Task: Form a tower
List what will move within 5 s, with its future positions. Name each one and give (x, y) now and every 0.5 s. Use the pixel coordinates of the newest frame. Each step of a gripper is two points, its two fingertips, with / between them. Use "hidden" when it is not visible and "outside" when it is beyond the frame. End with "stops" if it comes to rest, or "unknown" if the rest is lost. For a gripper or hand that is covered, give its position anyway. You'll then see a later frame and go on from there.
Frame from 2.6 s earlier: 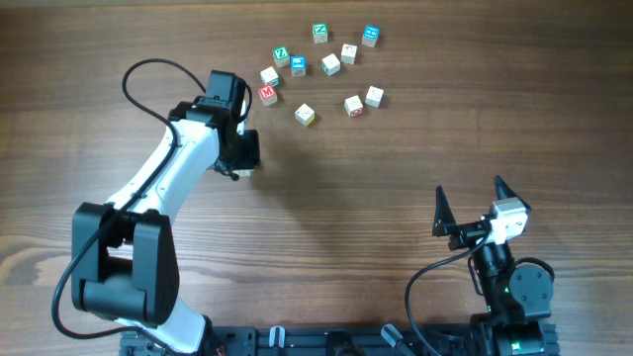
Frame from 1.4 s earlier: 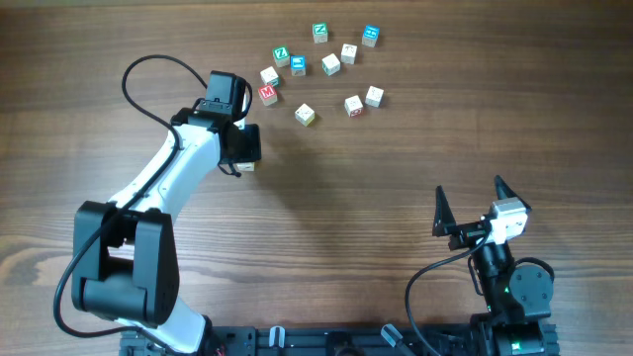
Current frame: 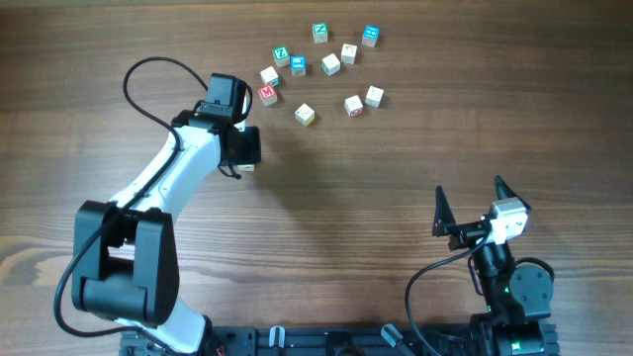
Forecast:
robot's left gripper: (235, 153)/(250, 152) (231, 153)/(253, 152) (235, 155)/(249, 155) (233, 155)/(251, 155) (216, 135)/(256, 132) (188, 94)/(239, 82) (216, 151)/(265, 140) (245, 150)/(294, 146) (264, 147)/(311, 142) (273, 145)/(318, 141) (278, 129)/(323, 124)

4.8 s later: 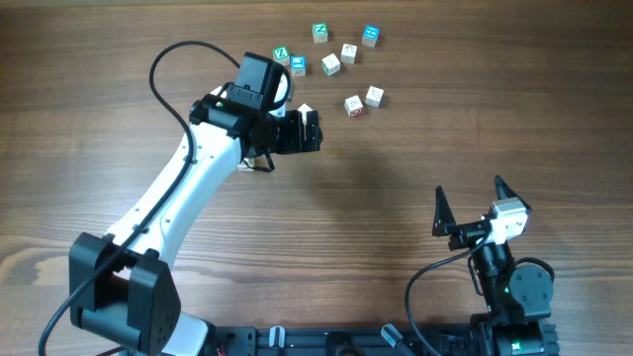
red M letter block: hidden hidden (268, 95) (268, 95) (268, 96) (267, 96) hidden hidden (230, 153) (239, 155) (240, 150)
robot's left gripper: (274, 142)/(320, 138) (298, 99)/(299, 99) (284, 68)/(289, 67) (260, 84)/(286, 77) (254, 91)/(277, 84) (259, 95)/(273, 90) (253, 79)/(262, 76) (213, 126)/(225, 123) (227, 153)/(239, 151) (237, 142)/(245, 141) (230, 143)/(246, 143)

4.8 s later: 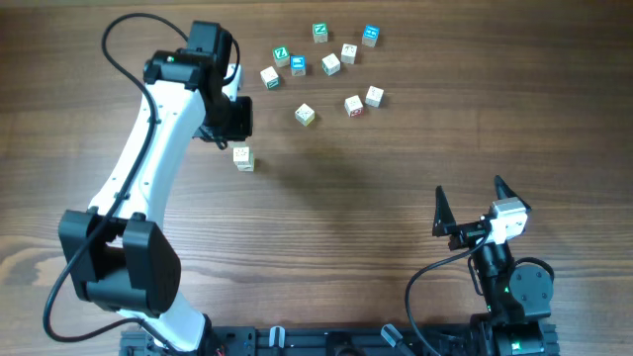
robot's left gripper: (231, 135)/(241, 135) (230, 144)/(247, 143) (226, 148)/(256, 147) (221, 151)/(266, 148) (232, 152)/(257, 148) (234, 155)/(253, 152) (227, 156)/(254, 152) (224, 139)/(259, 134) (206, 121)/(250, 111) stops

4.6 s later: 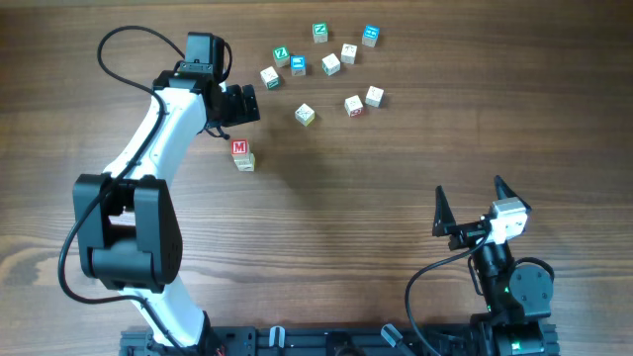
robot's left gripper: (206, 121)/(250, 111) (206, 117)/(250, 107) (241, 6)/(241, 6) (300, 61)/(304, 61) (321, 88)/(345, 90) (216, 97)/(264, 86) (223, 157)/(267, 152) (233, 157)/(270, 156) (238, 160)/(264, 159) (240, 160)/(260, 159) (226, 158)/(271, 156)

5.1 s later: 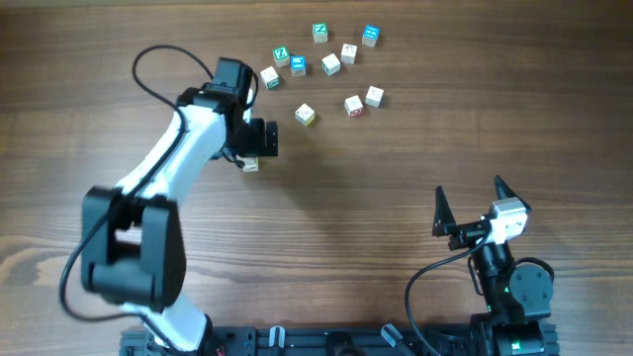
robot's left gripper: (225, 149)/(270, 147) (229, 161)/(267, 157) (239, 161)/(264, 157) (244, 161)/(255, 160) (242, 162)/(258, 160) (242, 161)/(256, 161) (228, 159)/(268, 162) (221, 124)/(263, 125) (232, 154)/(254, 152) stops

